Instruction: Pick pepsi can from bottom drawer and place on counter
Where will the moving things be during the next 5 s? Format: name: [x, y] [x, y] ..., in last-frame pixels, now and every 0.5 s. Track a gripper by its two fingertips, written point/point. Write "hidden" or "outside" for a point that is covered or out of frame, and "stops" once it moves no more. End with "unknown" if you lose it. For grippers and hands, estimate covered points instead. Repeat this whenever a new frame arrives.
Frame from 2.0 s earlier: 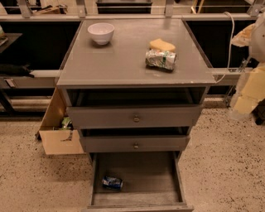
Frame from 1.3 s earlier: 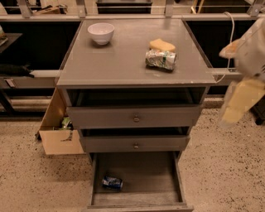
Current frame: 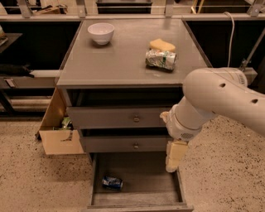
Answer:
robot gripper with yellow fingers: [170, 170]/[161, 115] [164, 180]/[156, 127] [157, 186]/[150, 135] [148, 190]/[143, 141] [140, 193]/[135, 148] [125, 192]/[123, 145] [104, 189]/[105, 140] [104, 189]/[105, 140] [110, 189]/[108, 142] [116, 189]/[113, 146] [118, 190]/[115, 150]

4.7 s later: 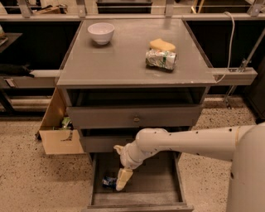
robot gripper with yellow fingers: [118, 189]/[115, 147] [117, 191]/[115, 152] [116, 193]/[113, 154] [114, 195]/[111, 157] [111, 197]/[108, 161] [111, 198]/[109, 163] [110, 199]/[110, 165] [111, 199]/[112, 167] [112, 199]/[113, 167] [109, 194]/[111, 173] [108, 190]/[110, 176]

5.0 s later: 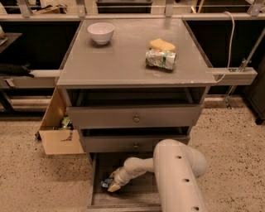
blue pepsi can: [111, 184] [113, 183] [113, 179] [114, 176] [116, 175] [112, 171] [111, 166] [111, 161] [112, 157] [114, 151] [116, 138]
robot gripper with yellow fingers: [108, 190]/[110, 176] [110, 189]/[111, 175] [112, 186]/[112, 172] [113, 184]/[113, 168] [115, 183]/[115, 167] [112, 179]/[110, 164] [111, 175]/[107, 158] [112, 171]/[107, 153] [113, 167]/[108, 149] [115, 160]/[109, 142] [119, 148]/[111, 128]

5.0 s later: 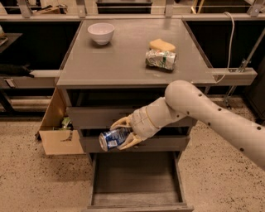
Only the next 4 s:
blue pepsi can: [116, 138] [115, 134] [116, 124] [118, 111] [118, 98] [120, 80] [122, 65] [123, 60] [125, 61]
robot gripper with yellow fingers: [119, 148]/[111, 128] [118, 144]/[109, 124] [120, 135]/[110, 114] [124, 122]/[112, 101] [124, 110]/[112, 88] [124, 91]/[116, 67] [123, 75]/[118, 53] [123, 69]/[121, 48] [124, 69]/[123, 50]

